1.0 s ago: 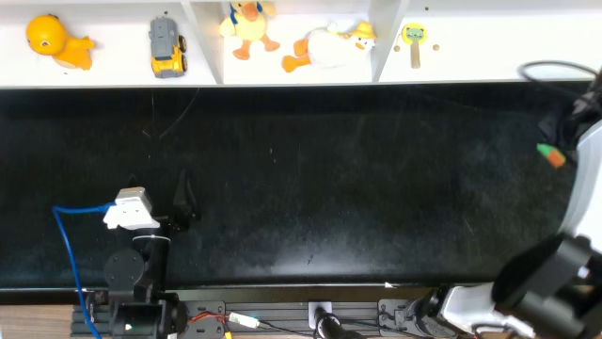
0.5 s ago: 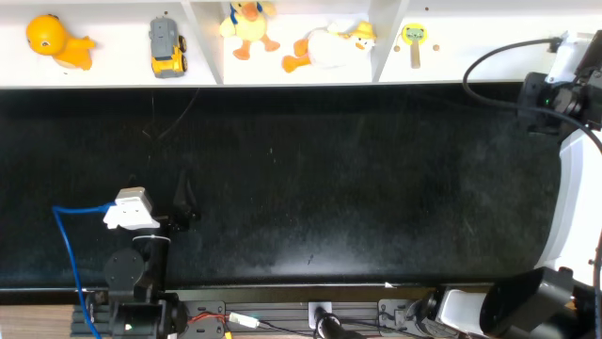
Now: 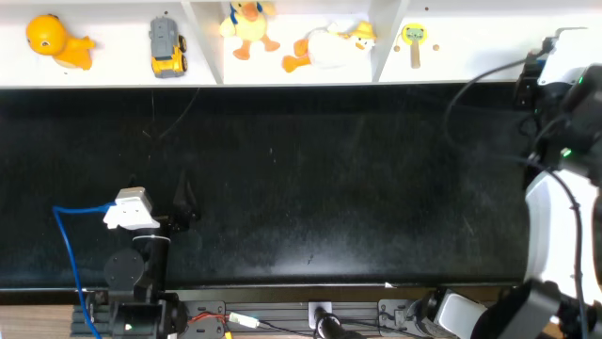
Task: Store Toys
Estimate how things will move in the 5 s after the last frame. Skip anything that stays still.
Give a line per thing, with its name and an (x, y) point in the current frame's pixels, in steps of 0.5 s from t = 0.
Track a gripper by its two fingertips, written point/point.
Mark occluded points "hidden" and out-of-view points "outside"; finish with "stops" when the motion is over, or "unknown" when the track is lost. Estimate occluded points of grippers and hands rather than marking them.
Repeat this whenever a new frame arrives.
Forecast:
robot's right gripper: (531, 56)/(556, 54) (521, 69)/(541, 65) (518, 42)/(538, 37) (525, 37)/(545, 34) (510, 35)/(554, 32) (535, 28)/(583, 37) (496, 81)/(546, 92) (409, 129)/(462, 117) (397, 154)/(449, 141) (396, 153)/(447, 141) (410, 148)/(468, 134)

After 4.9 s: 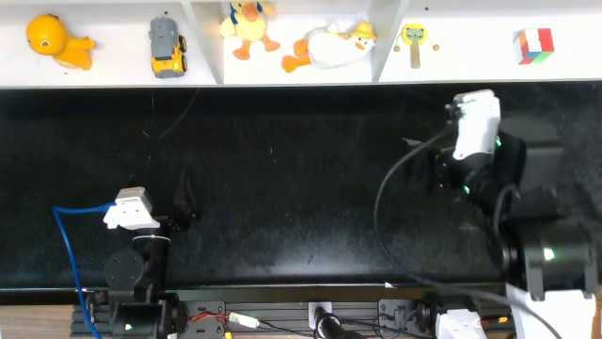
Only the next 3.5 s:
robot's right gripper: (404, 147)/(460, 134) (405, 173)/(458, 165) (395, 182)/(443, 173) (386, 181)/(432, 166) stops

